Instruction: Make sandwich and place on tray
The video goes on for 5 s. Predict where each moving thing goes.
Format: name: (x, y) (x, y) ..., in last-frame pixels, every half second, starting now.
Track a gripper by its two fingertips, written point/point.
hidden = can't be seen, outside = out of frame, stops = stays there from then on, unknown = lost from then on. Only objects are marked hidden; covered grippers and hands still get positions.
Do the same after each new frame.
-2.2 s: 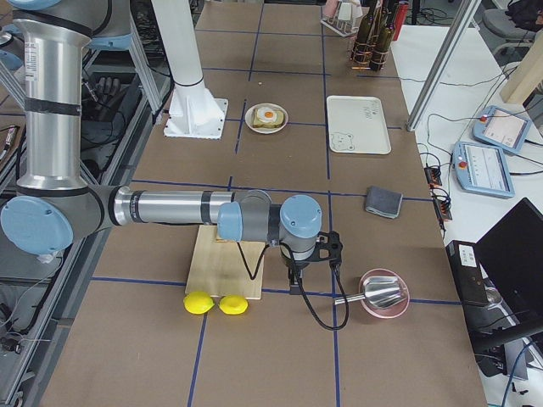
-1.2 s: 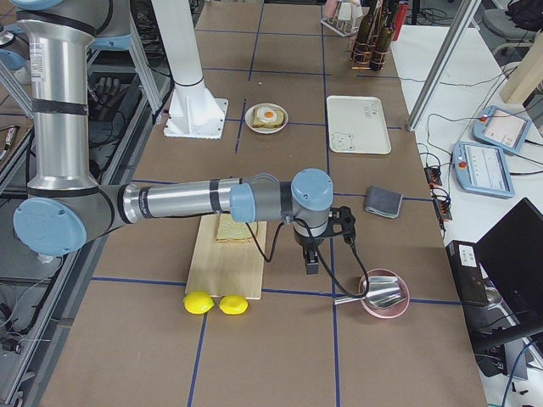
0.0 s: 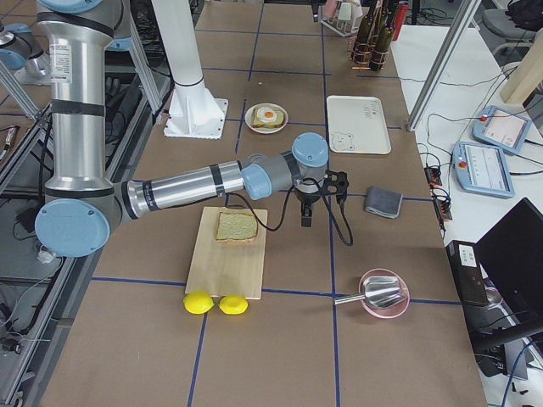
robot's left gripper: (314, 17)/(314, 22) (306, 36)/(307, 39) (302, 52)/(304, 55) (300, 57)/(303, 59) stops
robot's right gripper: (308, 198)/(307, 224) (286, 203)/(285, 228) (262, 214)/(261, 238) (246, 220)/(244, 243) (238, 226)/(237, 246) (236, 232)/(235, 247) (235, 239)/(235, 243) (236, 235)/(235, 238) (242, 217)/(242, 219) (259, 184)/(259, 185) (276, 139)/(276, 140)

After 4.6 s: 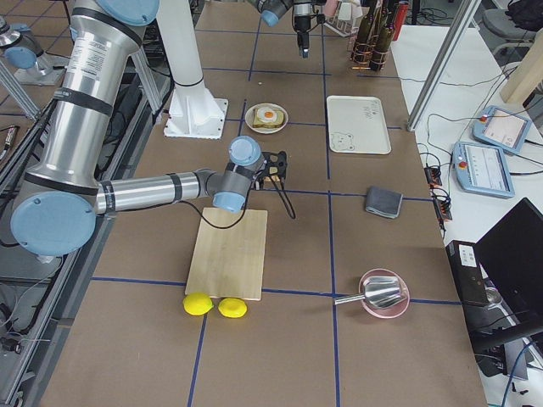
robot's left gripper: (300, 57)/(303, 59) (300, 57)/(304, 59) (300, 57)/(304, 60) (300, 57)/(303, 60) (300, 57)/(304, 60) (298, 60)/(302, 63) (283, 77)/(287, 81) (271, 91)/(274, 97) (263, 100)/(265, 105) (260, 104)/(261, 108) (260, 106)/(261, 110)
robot's right gripper: (263, 176)/(263, 176) (276, 132)/(276, 133) (264, 118)/(264, 119) (261, 113)/(260, 114) (262, 113)/(262, 115) (268, 110)/(267, 121) (281, 113)/(278, 132) (279, 123)/(278, 140) stops

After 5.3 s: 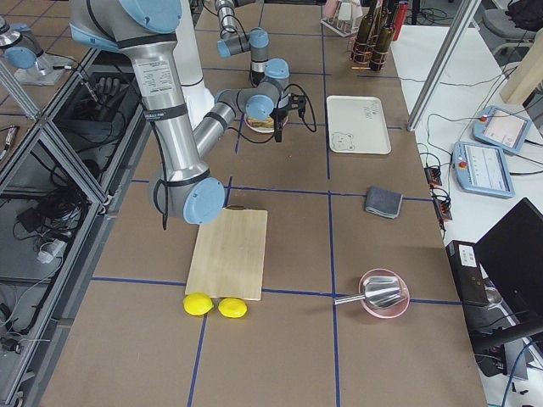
bread slice: (265, 117) (266, 114) (267, 111) (286, 101) (312, 102) (339, 106) (350, 110) (357, 113) stops
white plate with egg toast: (266, 118) (268, 116) (269, 113) (287, 105) (313, 106) (340, 111) (351, 114) (359, 117) stops
robot's left gripper: (260, 108)/(260, 109) (261, 107)/(261, 107) (261, 104)/(262, 104) (277, 98)/(277, 98) (303, 93)/(304, 93) (321, 102)/(322, 102) (338, 109)/(339, 109) (341, 112)/(342, 112) (336, 109)/(342, 108) (315, 87)/(325, 88) (310, 54)/(317, 60)
robot's right gripper: (279, 125)/(278, 142) (280, 125)/(279, 142) (282, 129)/(282, 146) (287, 135)/(287, 153) (293, 165)/(298, 184) (301, 192)/(309, 212) (303, 205)/(312, 227) (304, 205)/(312, 228) (304, 205)/(312, 227) (306, 207)/(314, 229) (308, 226)/(316, 252)

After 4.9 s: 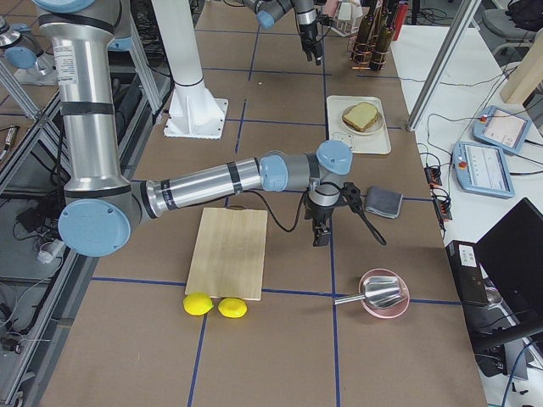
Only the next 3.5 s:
robot's left gripper: (309, 62)/(317, 66) (318, 27)/(321, 35) (319, 2)/(317, 12) outside outside stops
robot's right gripper: (308, 220)/(316, 245) (309, 236)/(317, 264) (311, 240)/(316, 268) (311, 241)/(314, 270) (312, 242)/(313, 271) (311, 251)/(311, 281) (308, 260)/(307, 291) (302, 266)/(301, 297)

